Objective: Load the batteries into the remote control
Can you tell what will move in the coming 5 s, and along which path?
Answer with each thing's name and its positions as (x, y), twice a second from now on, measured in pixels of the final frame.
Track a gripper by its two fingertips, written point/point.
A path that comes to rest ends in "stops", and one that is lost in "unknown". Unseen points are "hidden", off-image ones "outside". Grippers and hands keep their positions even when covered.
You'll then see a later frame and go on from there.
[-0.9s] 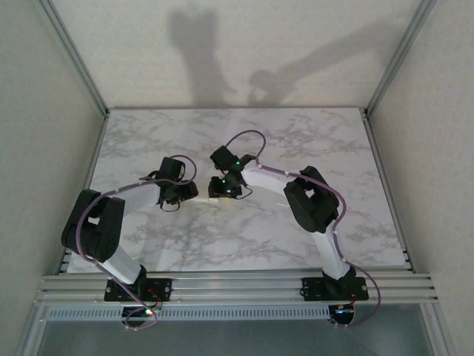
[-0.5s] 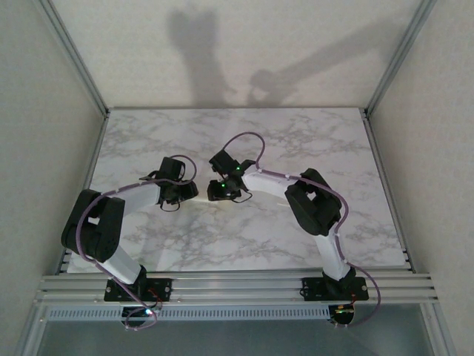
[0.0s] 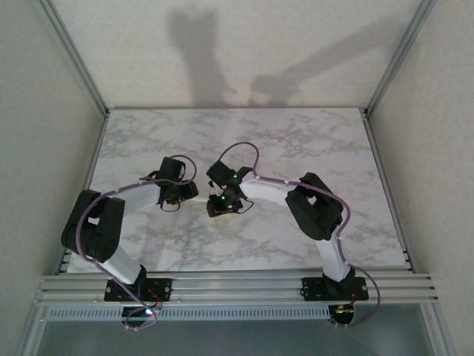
white remote control: (201, 194) (201, 194) (201, 194) (201, 194) (201, 194) (201, 194) (200, 192) (196, 188) (193, 183) (188, 183) (181, 185)
robot's left gripper: (183, 196)/(194, 192) (183, 196)/(194, 192) (183, 196)/(194, 192) (183, 196)/(195, 192) (168, 181)/(189, 172) (146, 193)/(165, 179) (147, 201)/(166, 186) (165, 199)/(178, 186) (176, 189)/(184, 180) (175, 181)/(181, 173) (177, 180)/(181, 174)
robot's right gripper: (213, 214)/(223, 212) (220, 196)/(230, 196) (216, 197)/(224, 198) (212, 198)/(220, 198) (209, 185)/(225, 177) (200, 198)/(211, 178) (203, 202)/(208, 190) (198, 193)/(207, 185) (190, 186)/(201, 181) (190, 189)/(201, 184) (187, 192)/(197, 187)

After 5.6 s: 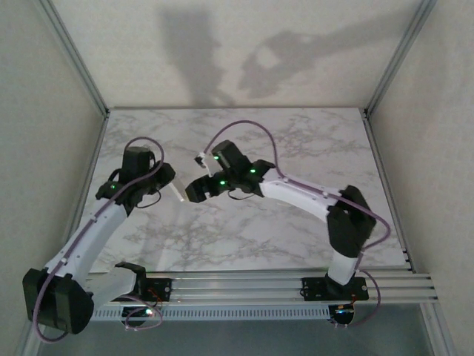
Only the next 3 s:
white remote control: (174, 186) (205, 192) (221, 194) (228, 193) stops
robot's left gripper: (167, 173)/(170, 171) (194, 183)/(198, 183) (220, 184)/(224, 184) (225, 182)/(238, 183) (187, 151)/(213, 146) (121, 191)/(148, 181) (122, 181)/(147, 172)
robot's right gripper: (188, 194)/(203, 186) (226, 177)/(245, 173) (247, 177)/(269, 174) (250, 183)/(272, 180) (290, 164)/(316, 169) (311, 177)/(336, 180) (310, 173)/(335, 176)

